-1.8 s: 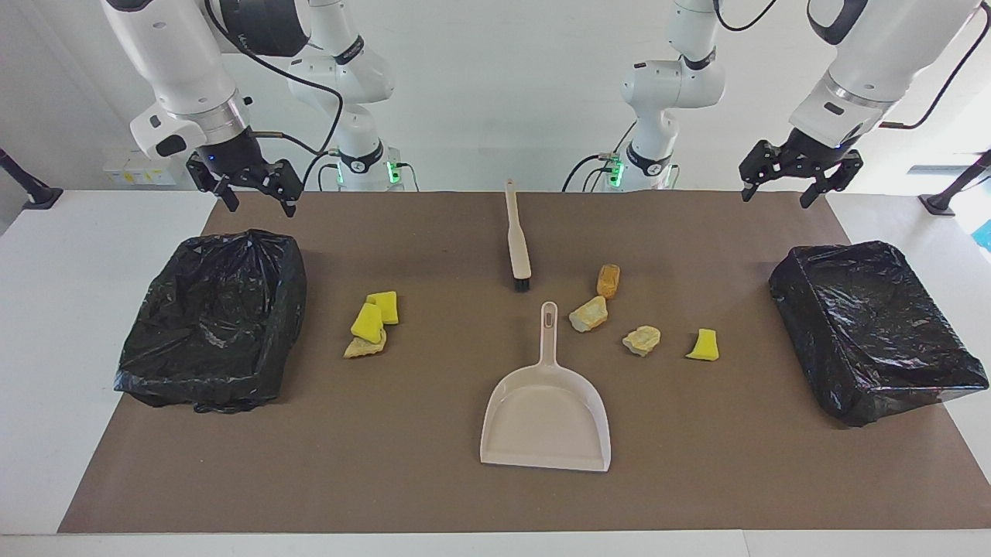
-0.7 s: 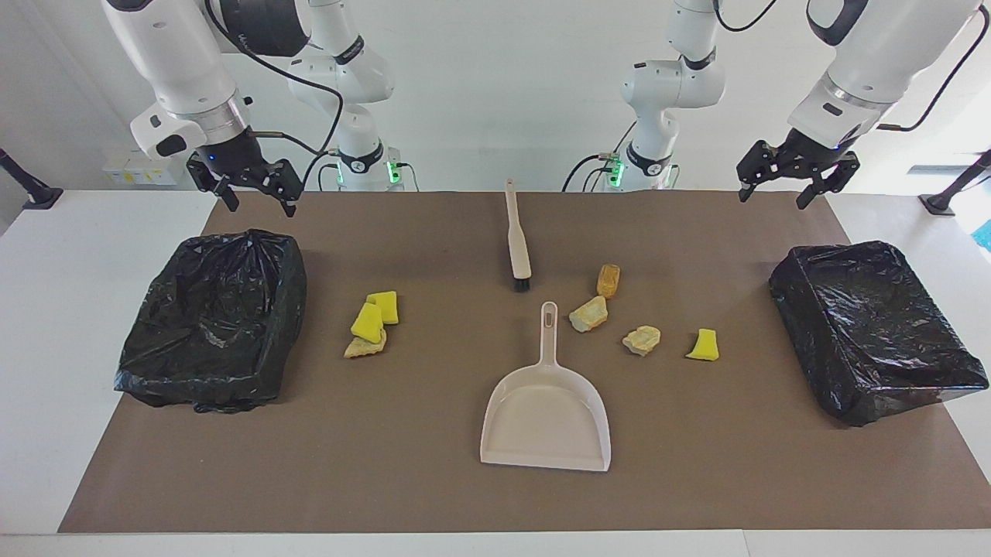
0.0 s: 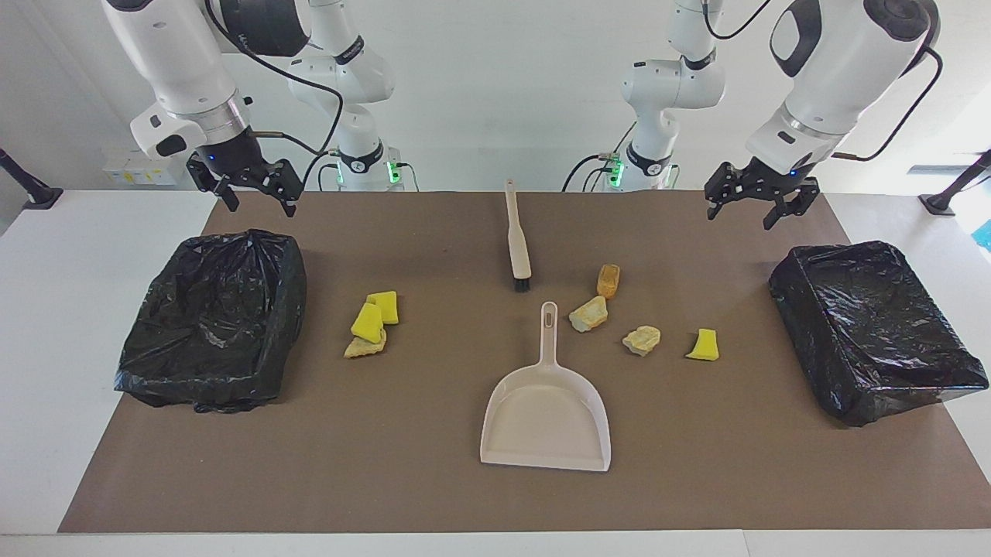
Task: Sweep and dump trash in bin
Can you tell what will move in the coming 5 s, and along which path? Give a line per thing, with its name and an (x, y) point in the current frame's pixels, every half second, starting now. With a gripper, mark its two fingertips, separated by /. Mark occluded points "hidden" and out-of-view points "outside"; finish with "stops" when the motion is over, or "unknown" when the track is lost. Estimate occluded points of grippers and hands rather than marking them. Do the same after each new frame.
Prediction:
beige dustpan: (547, 410) (547, 410) (547, 410) (547, 410) (547, 410) (547, 410) (547, 410) (547, 410) (547, 410) (547, 410) (527, 415)
beige hand brush: (517, 241) (517, 241) (517, 241) (517, 241) (517, 241) (517, 241) (523, 236) (592, 229) (675, 259) (732, 298) (734, 322)
robot's left gripper: (712, 217)/(764, 225) (666, 228)/(716, 239) (583, 228)/(627, 238) (513, 216)/(551, 223) (495, 206)/(530, 212) (502, 212)/(519, 214) (515, 213)/(525, 213) (575, 191)/(586, 190) (653, 217)/(665, 214) (715, 254)/(727, 253) (732, 288)/(744, 289)
robot's right gripper: (237, 208)/(290, 213) (237, 208)/(290, 213) (237, 207)/(290, 213) (247, 208)/(300, 212) (303, 243)/(356, 241) (411, 294)/(459, 292) (485, 313)/(532, 313) (520, 331)/(566, 333) (541, 326)/(580, 326) (535, 335)/(567, 336) (533, 341)/(548, 341)

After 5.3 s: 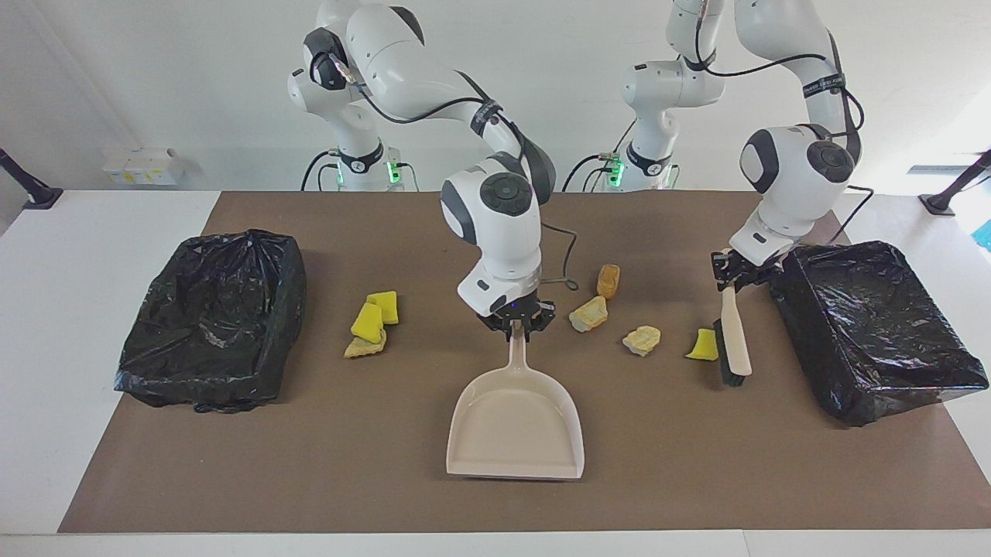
beige dustpan: (516, 418) (484, 377) (493, 306) (507, 286) (525, 289) (531, 277) (530, 278) (533, 277) (533, 275) (533, 274) (539, 282)
beige hand brush: (731, 333) (676, 319) (655, 308) (671, 305) (665, 315) (645, 313) (625, 303) (581, 271) (596, 251) (621, 249) (605, 266)
orange bread piece: (609, 280) (609, 280) (609, 280) (609, 280) (609, 280) (609, 280) (607, 276) (597, 255) (598, 272) (598, 289) (583, 291)
large tan chunk: (588, 314) (588, 314) (587, 314) (587, 314) (587, 314) (585, 312) (572, 303) (537, 274) (523, 265) (523, 266) (529, 273)
small tan chunk: (641, 340) (631, 337) (607, 330) (608, 330) (608, 330) (601, 330) (582, 322) (537, 295) (529, 288) (534, 289) (538, 297)
yellow sponge wedge: (705, 345) (655, 333) (632, 325) (636, 328) (634, 328) (623, 327) (604, 317) (559, 285) (554, 278) (559, 280) (560, 284)
robot's left gripper: (723, 289)/(735, 290) (674, 277)/(685, 280) (653, 266)/(665, 267) (659, 259)/(670, 259) (660, 273)/(672, 274) (643, 270)/(654, 272) (626, 264)/(638, 267) (575, 231)/(585, 235) (583, 207)/(594, 205) (592, 215)/(602, 211) (594, 228)/(605, 228)
robot's right gripper: (512, 339)/(527, 339) (456, 292)/(473, 289) (440, 247)/(452, 239) (444, 246)/(450, 235) (461, 262)/(467, 251) (467, 253)/(473, 242) (469, 254)/(474, 243) (475, 254)/(480, 242) (472, 253)/(477, 242) (470, 255)/(474, 243) (475, 264)/(480, 252)

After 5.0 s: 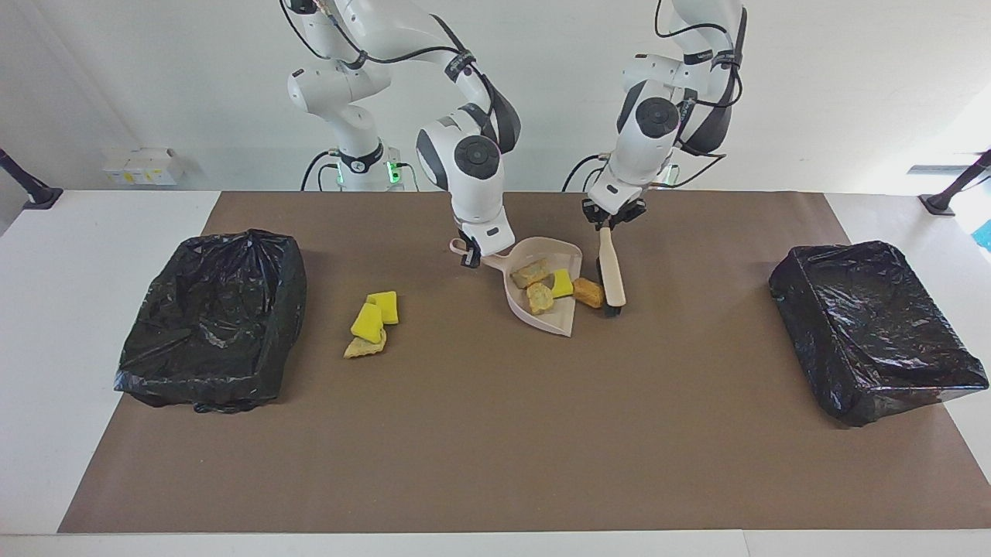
beige dustpan: (539, 282) (539, 282) (539, 282) (543, 288) (535, 303) (495, 305) (420, 289) (322, 264) (239, 251) (191, 246) (151, 242)
beige hand brush: (610, 268) (558, 250) (590, 259) (619, 272) (639, 286) (628, 284) (574, 261) (549, 243) (545, 239) stops
orange bread piece: (587, 292) (552, 276) (566, 279) (571, 285) (565, 302) (526, 303) (453, 285) (355, 261) (273, 253) (253, 267) (250, 285)
large tan chunk: (530, 274) (524, 268) (526, 268) (529, 271) (523, 285) (483, 287) (408, 271) (312, 249) (232, 235) (209, 234) (202, 237)
small tan chunk: (539, 297) (527, 294) (528, 295) (531, 299) (520, 316) (480, 319) (405, 308) (307, 283) (222, 269) (209, 273) (215, 281)
yellow sponge wedge: (562, 285) (545, 275) (548, 274) (551, 279) (545, 294) (506, 294) (430, 278) (333, 255) (251, 243) (227, 249) (219, 259)
robot's left gripper: (597, 229)/(608, 229) (554, 214)/(565, 216) (580, 221)/(591, 222) (604, 231)/(615, 231) (627, 244)/(638, 245) (624, 248)/(635, 248) (560, 226)/(571, 225) (529, 211)/(539, 209) (525, 212)/(545, 208) (546, 235)/(584, 229) (598, 258)/(640, 256)
robot's right gripper: (475, 264)/(480, 252) (475, 264)/(480, 253) (476, 264)/(480, 253) (476, 266)/(481, 254) (469, 280)/(474, 268) (425, 285)/(431, 272) (342, 279)/(348, 265) (239, 250)/(245, 237) (151, 228)/(159, 215) (90, 214)/(100, 201) (51, 200)/(61, 186)

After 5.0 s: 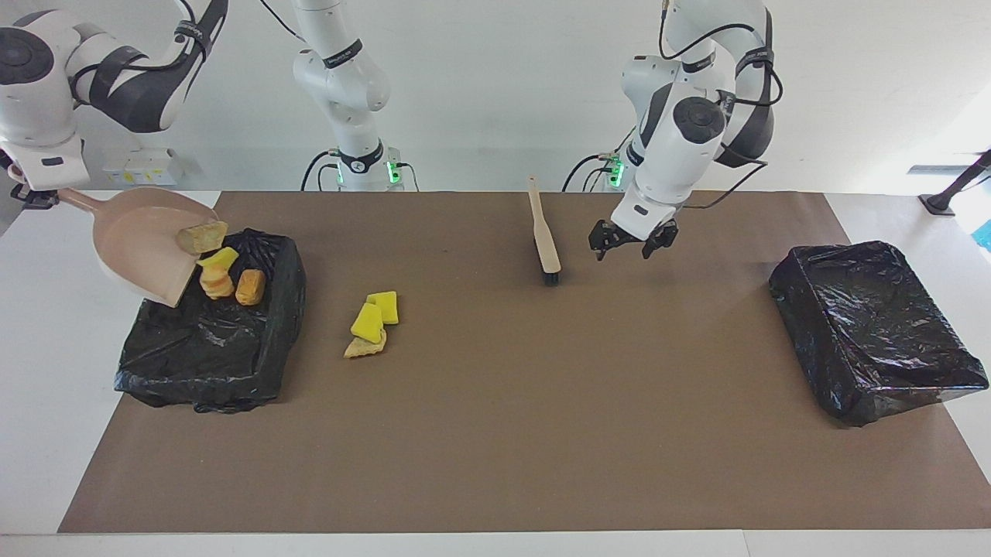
beige dustpan: (149, 241) (147, 236) (185, 247) (269, 276) (360, 300) (450, 324) (520, 348) (536, 364) stops
large tan chunk: (201, 237) (230, 271) (231, 272) hidden hidden hidden (231, 272) stops
small tan chunk: (215, 282) (231, 308) (231, 308) hidden hidden hidden (231, 308) stops
robot's left gripper: (601, 258)/(643, 256) (668, 247)/(714, 249) (711, 221)/(759, 225) (738, 202)/(792, 206) (737, 203)/(791, 207) (739, 202)/(792, 206) (737, 202)/(791, 206) (738, 204)/(792, 208) (737, 212)/(792, 217) (717, 239)/(770, 245) (652, 288)/(702, 296)
robot's right gripper: (50, 199)/(61, 186) (38, 194)/(49, 180) (77, 203)/(89, 189) (197, 222)/(211, 211) (326, 224)/(343, 217) (439, 248)/(455, 244) (511, 276)/(525, 275) (526, 295)/(540, 294) (515, 291)/(547, 289) (516, 233)/(555, 230) (525, 193)/(558, 189)

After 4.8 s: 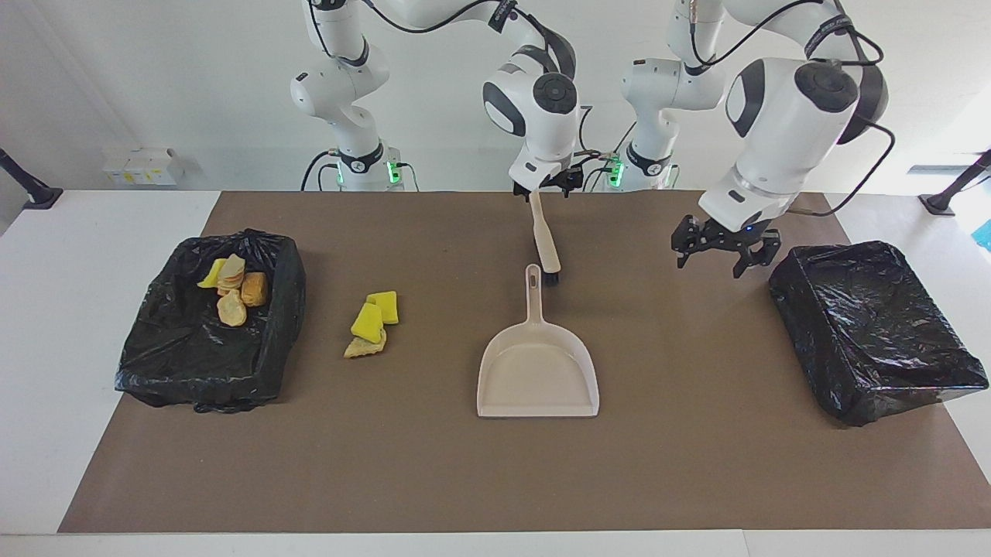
beige hand brush: (543, 237) (543, 237) (543, 237) (534, 237) (502, 240) (433, 253) (362, 281) (338, 291) (326, 294) (321, 299) (326, 304)
robot's left gripper: (682, 266)/(734, 274) (596, 308)/(644, 315) (535, 306)/(579, 309) (515, 302)/(557, 305) (524, 301)/(543, 301) (531, 301)/(545, 301) (558, 304)/(571, 306) (569, 304)/(582, 308) (562, 298)/(589, 307) (569, 296)/(584, 301) (595, 297)/(608, 306)
robot's right gripper: (528, 199)/(564, 195) (520, 198)/(551, 194) (524, 205)/(547, 202) (529, 205)/(538, 204) (494, 202)/(504, 201) (427, 200)/(438, 201) (364, 235)/(376, 238) (334, 241)/(346, 242) (334, 242)/(347, 243) (325, 251)/(337, 252) (331, 254)/(343, 256)

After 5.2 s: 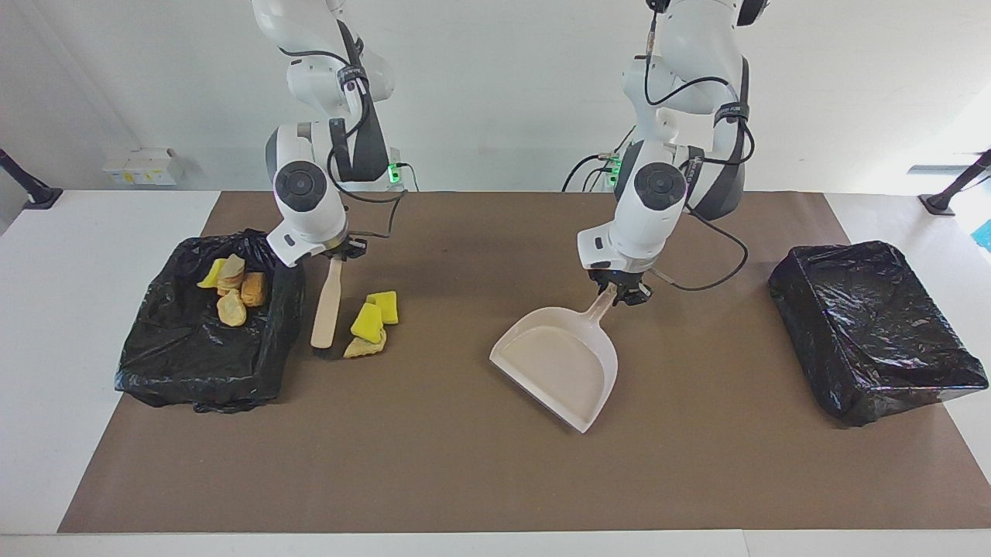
beige dustpan: (559, 360) (568, 330) (564, 319) (558, 319) (551, 319) (547, 321) (542, 324) (551, 324) (579, 321) (644, 319) (728, 304)
beige hand brush: (327, 305) (344, 316) (356, 314) (376, 311) (417, 311) (464, 311) (499, 301) (496, 296) (424, 284) (435, 276) (501, 259)
yellow sponge block: (367, 322) (367, 322) (374, 321) (393, 319) (435, 317) (488, 318) (525, 311) (547, 308) (574, 304) (640, 301) (724, 287)
yellow sponge block: (384, 306) (384, 306) (389, 306) (408, 303) (447, 302) (494, 303) (532, 301) (554, 300) (580, 296) (641, 291) (717, 278)
flat tan chunk: (365, 344) (365, 344) (373, 342) (391, 339) (432, 338) (485, 339) (521, 331) (545, 329) (573, 326) (637, 323) (719, 309)
robot's left gripper: (603, 294)/(616, 303) (635, 284)/(643, 296) (631, 282)/(637, 294) (628, 286)/(633, 298) (620, 288)/(625, 300) (616, 293)/(621, 305) (611, 301)/(616, 313) (620, 305)/(625, 317) (648, 304)/(653, 317) (716, 297)/(723, 311) (805, 288)/(814, 302)
robot's right gripper: (334, 257)/(345, 258) (356, 269)/(367, 272) (366, 267)/(377, 270) (393, 265)/(403, 267) (433, 267)/(443, 270) (473, 266)/(483, 268) (508, 256)/(519, 257) (498, 252)/(509, 253) (428, 231)/(440, 232) (392, 234)/(404, 235) (495, 216)/(506, 215)

